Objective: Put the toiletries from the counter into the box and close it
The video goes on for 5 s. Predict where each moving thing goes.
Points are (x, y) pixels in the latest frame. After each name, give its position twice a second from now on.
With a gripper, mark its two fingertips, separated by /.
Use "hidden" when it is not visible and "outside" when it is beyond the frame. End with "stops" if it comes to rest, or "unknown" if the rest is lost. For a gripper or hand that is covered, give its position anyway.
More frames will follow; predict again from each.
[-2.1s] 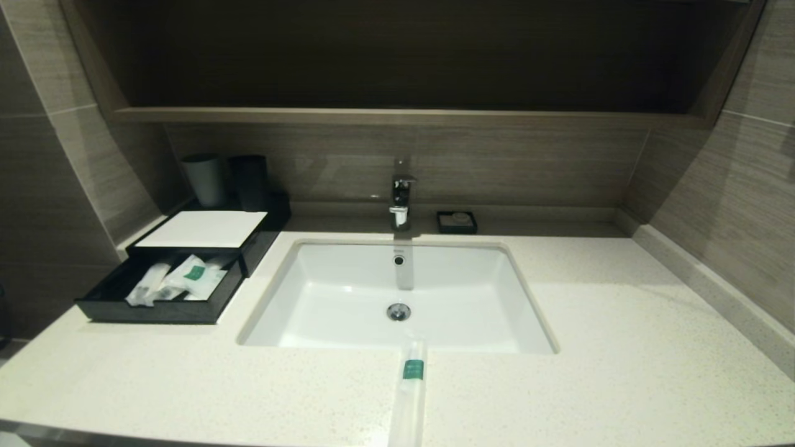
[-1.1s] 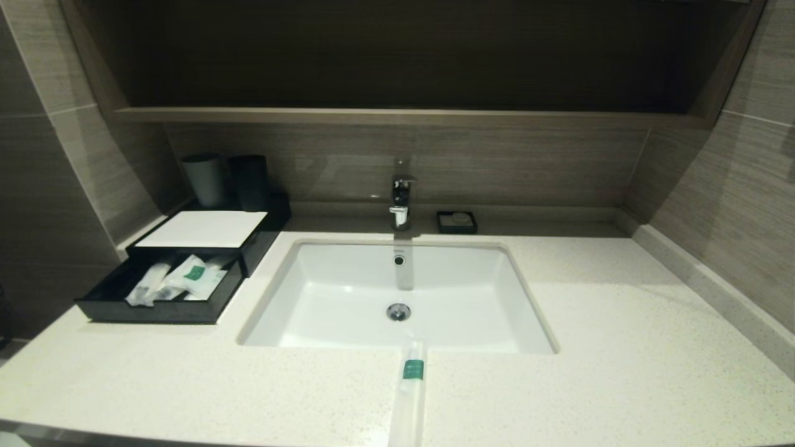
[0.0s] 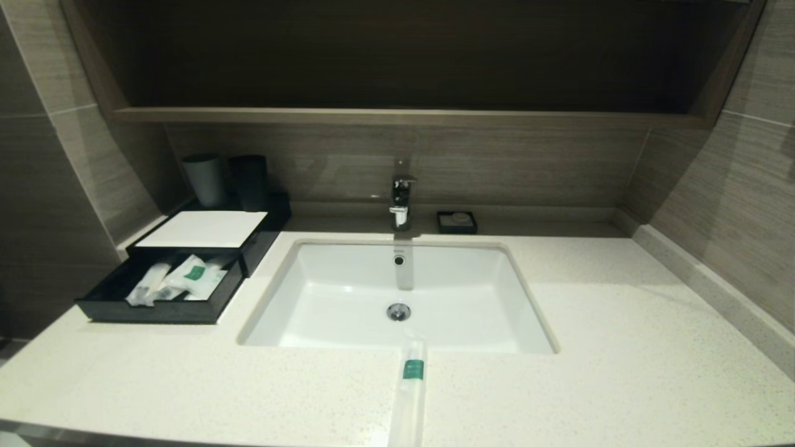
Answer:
robot's left gripper: outside outside (62, 254)/(64, 254) (179, 235)/(181, 235) (239, 236)/(240, 236) (292, 239)/(294, 239) (332, 260)/(333, 260) (345, 288)/(377, 294) (356, 303)/(414, 320) (374, 322)/(446, 358) (385, 341)/(463, 389)

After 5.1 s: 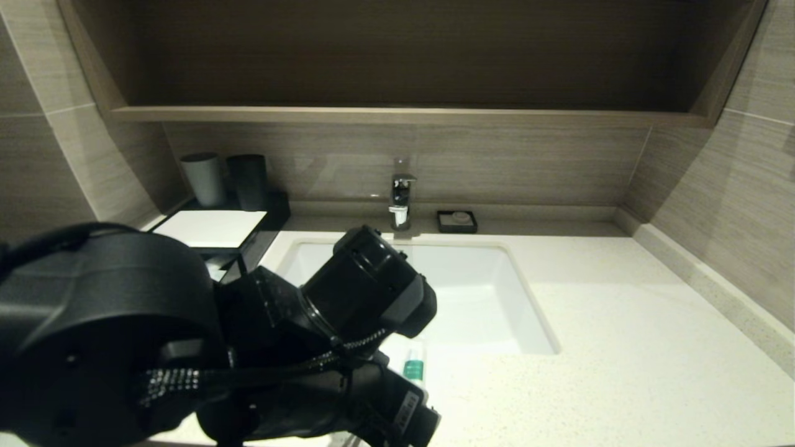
robot's left gripper: (386, 343)/(464, 392) (395, 351)/(474, 403) (396, 356)/(475, 411) (393, 356)/(470, 410) (388, 353)/(463, 404) (390, 348)/(462, 404) (401, 357)/(474, 418) (409, 359)/(482, 421) (410, 357)/(483, 418) (406, 356)/(478, 415) (406, 357)/(477, 414)

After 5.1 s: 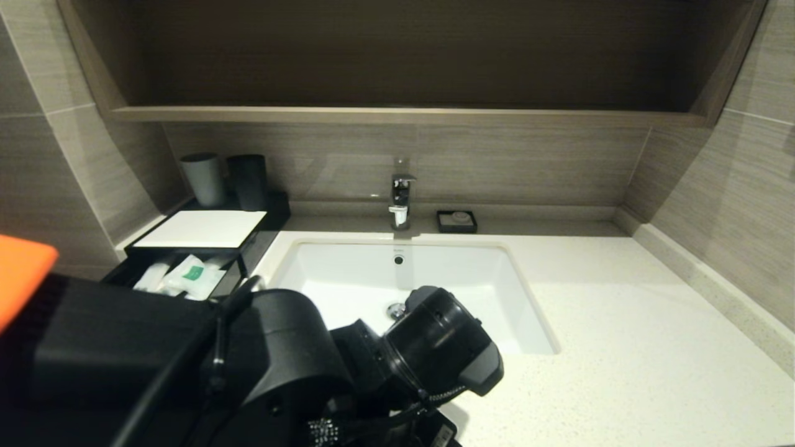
wrapped toothbrush packet with green label: hidden hidden hidden hidden hidden hidden hidden hidden hidden (389, 397) (355, 386)
robot's left gripper: (406, 357)/(477, 414) (405, 354)/(475, 409) (404, 356)/(473, 411) (404, 356)/(473, 412) (404, 357)/(473, 412) (404, 358)/(473, 413) (404, 358)/(473, 412) (423, 370)/(448, 389) (434, 378)/(436, 380) (428, 366)/(430, 367) (395, 343)/(396, 344)

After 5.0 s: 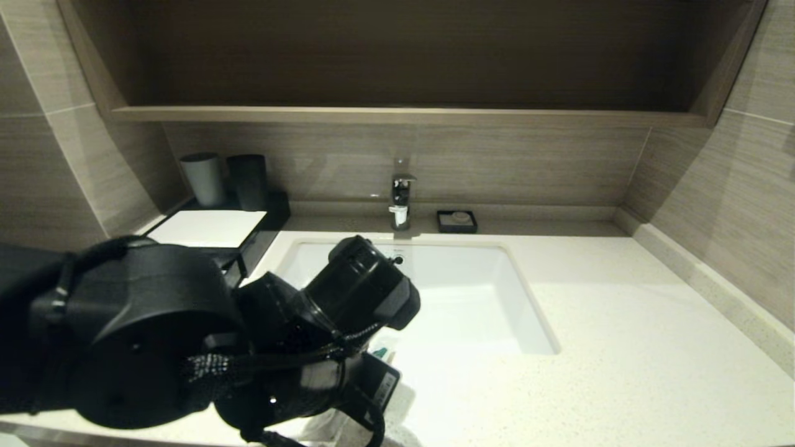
wrapped toothbrush packet with green label: (355, 386) (328, 395) (310, 400) (305, 405) stops
robot's left gripper: (395, 343)/(396, 344) (354, 375)/(356, 376) (340, 374)/(342, 374) (332, 382)/(333, 383) (319, 372)/(347, 391) (307, 359)/(358, 397) (306, 354)/(362, 398) (310, 354)/(367, 402) stops

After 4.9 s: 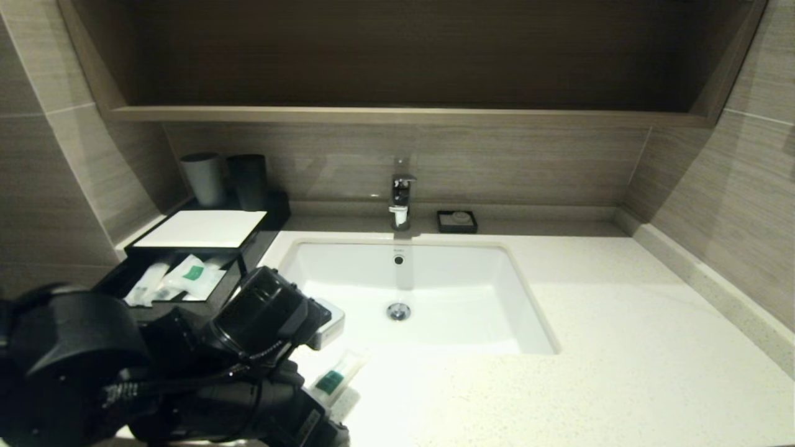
wrapped toothbrush packet with green label: (307, 407) (307, 407) (307, 407) (309, 404) (303, 397) (280, 366) (243, 325) (206, 307) (170, 289) (141, 280) (145, 285)
robot's left gripper: (313, 358)/(370, 406) (313, 358)/(370, 406) (313, 358)/(370, 406) (326, 370)/(353, 393) (338, 380)/(340, 382) (316, 343)/(318, 344) (275, 285)/(277, 286) (234, 246)/(236, 246) (206, 245)/(209, 245) (181, 245)/(183, 246) (185, 252)/(187, 253)

